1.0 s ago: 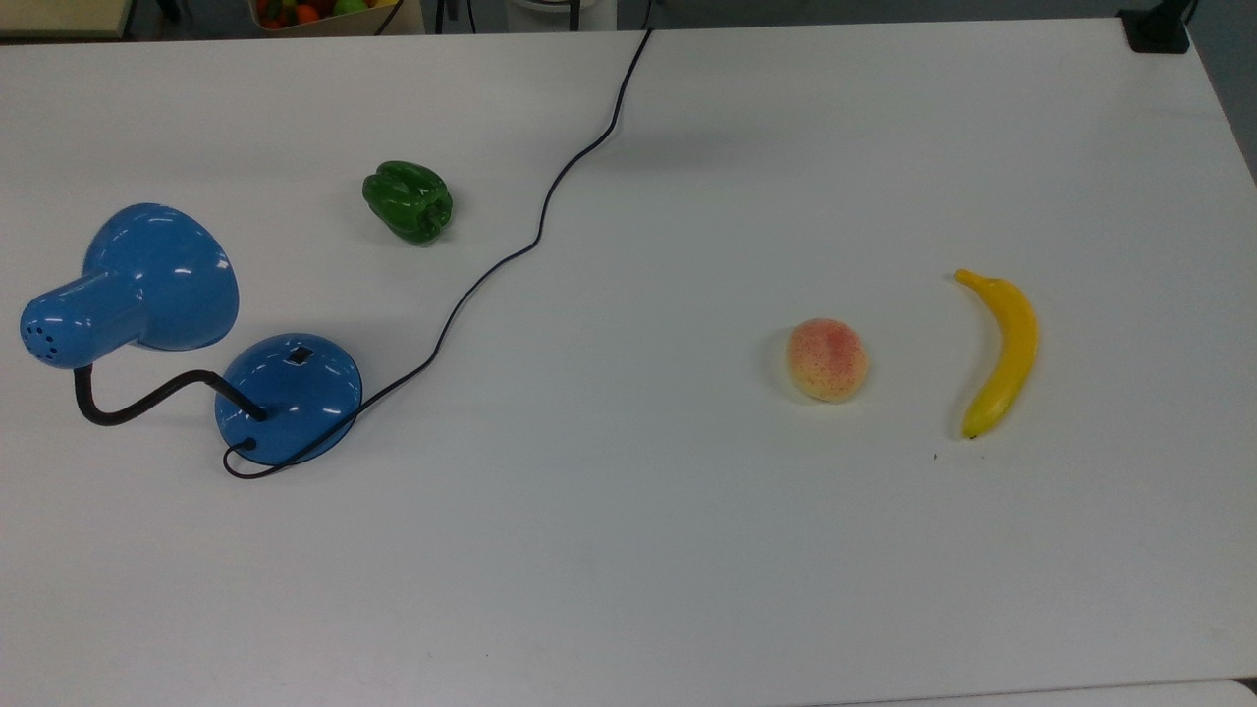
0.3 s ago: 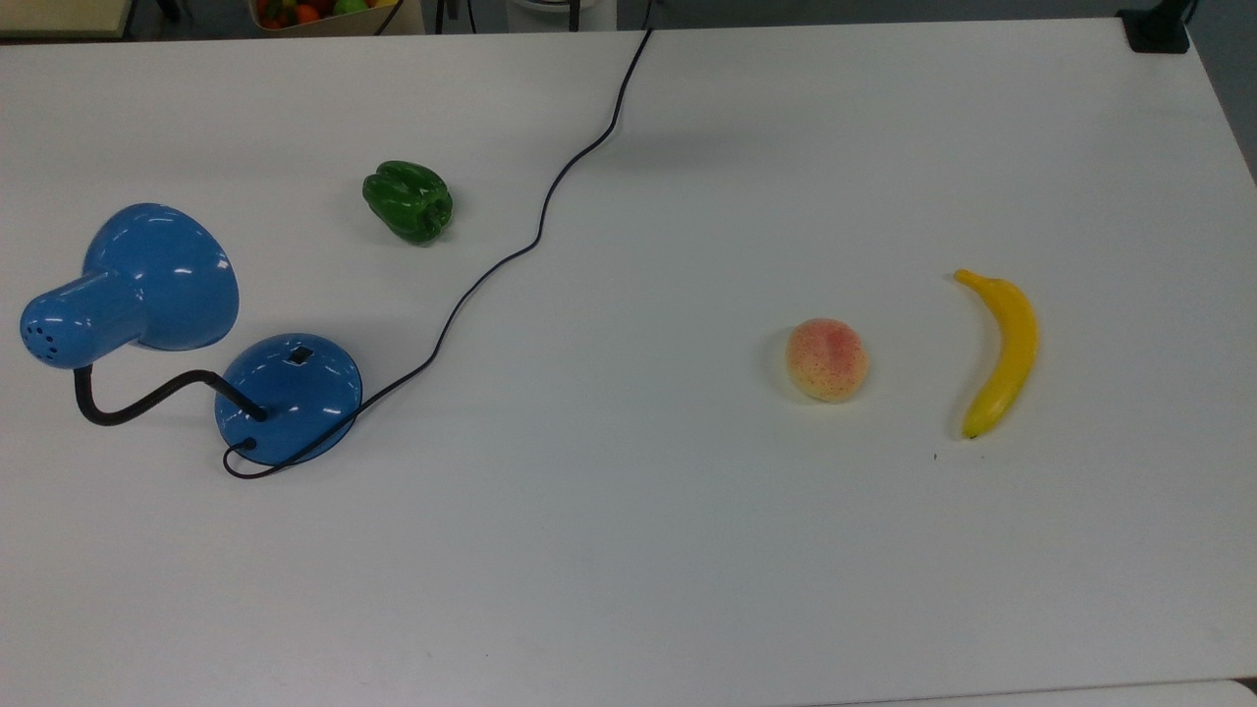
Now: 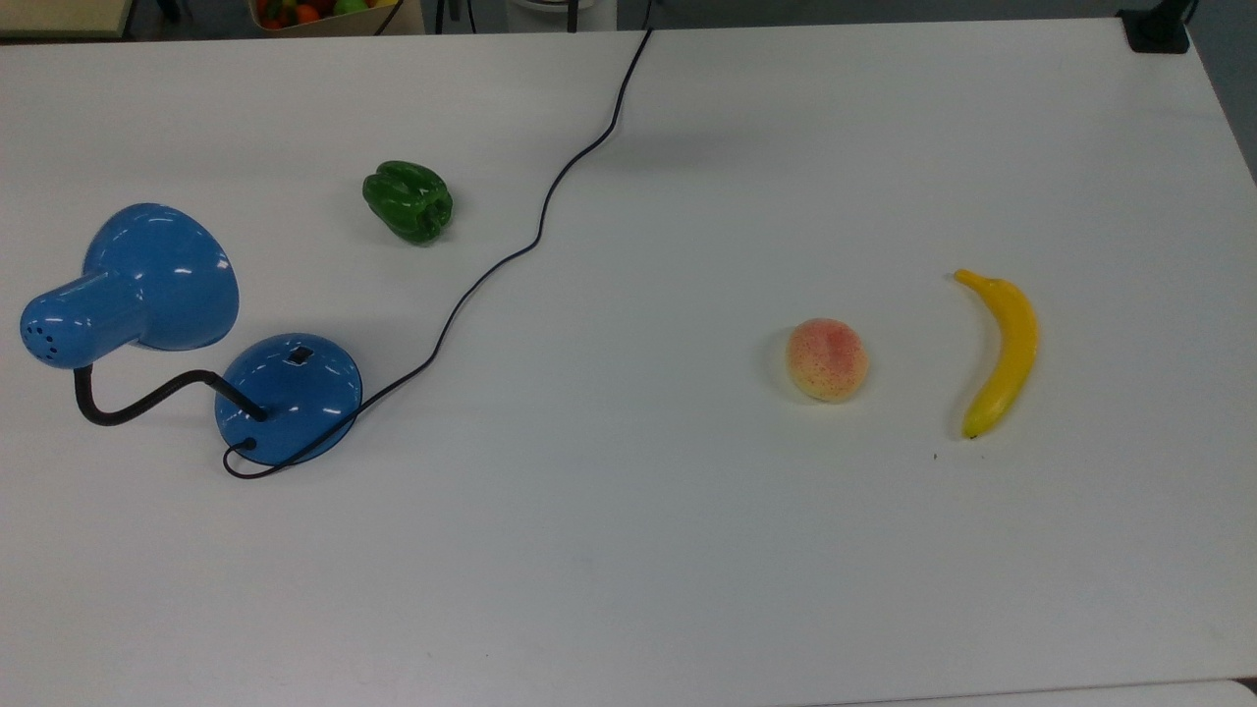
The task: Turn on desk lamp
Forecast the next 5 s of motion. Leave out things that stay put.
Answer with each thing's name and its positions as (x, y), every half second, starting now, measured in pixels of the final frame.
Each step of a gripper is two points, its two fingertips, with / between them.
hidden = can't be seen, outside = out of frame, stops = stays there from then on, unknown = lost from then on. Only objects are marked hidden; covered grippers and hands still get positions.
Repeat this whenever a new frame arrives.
gripper: (458, 14)/(564, 25) (500, 31)/(524, 33) (513, 40)/(514, 40) (495, 98)/(496, 99) (441, 181)/(442, 181) (387, 255)/(388, 255) (343, 291)/(344, 291) (305, 321)/(306, 322) (289, 344)/(290, 344) (292, 356)/(293, 356) (290, 361)/(291, 362)

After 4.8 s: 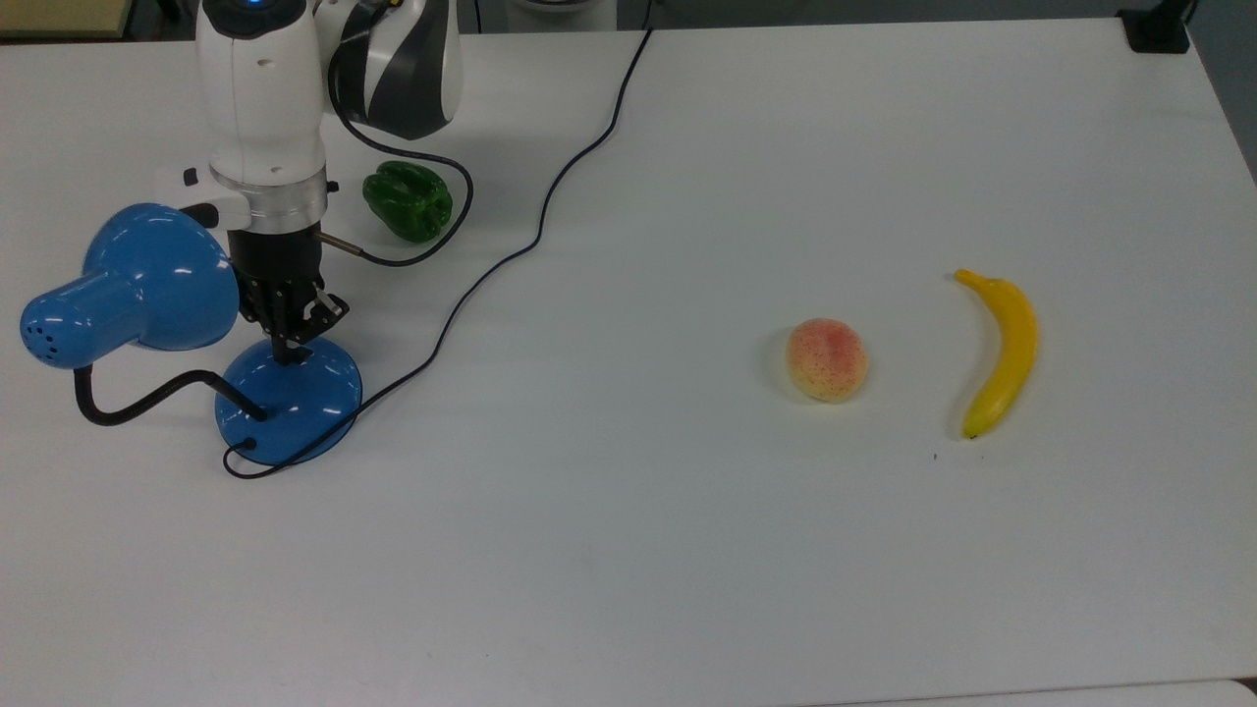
gripper: (289, 361)/(290, 361) (291, 362)/(291, 362) (292, 361)/(293, 361) (293, 358)/(294, 358) (293, 358)/(294, 358) (293, 361)/(293, 361) (292, 362)/(293, 362) (312, 330)/(313, 330) (387, 245)/(388, 246) (484, 115)/(485, 115) (499, 25)/(509, 25)

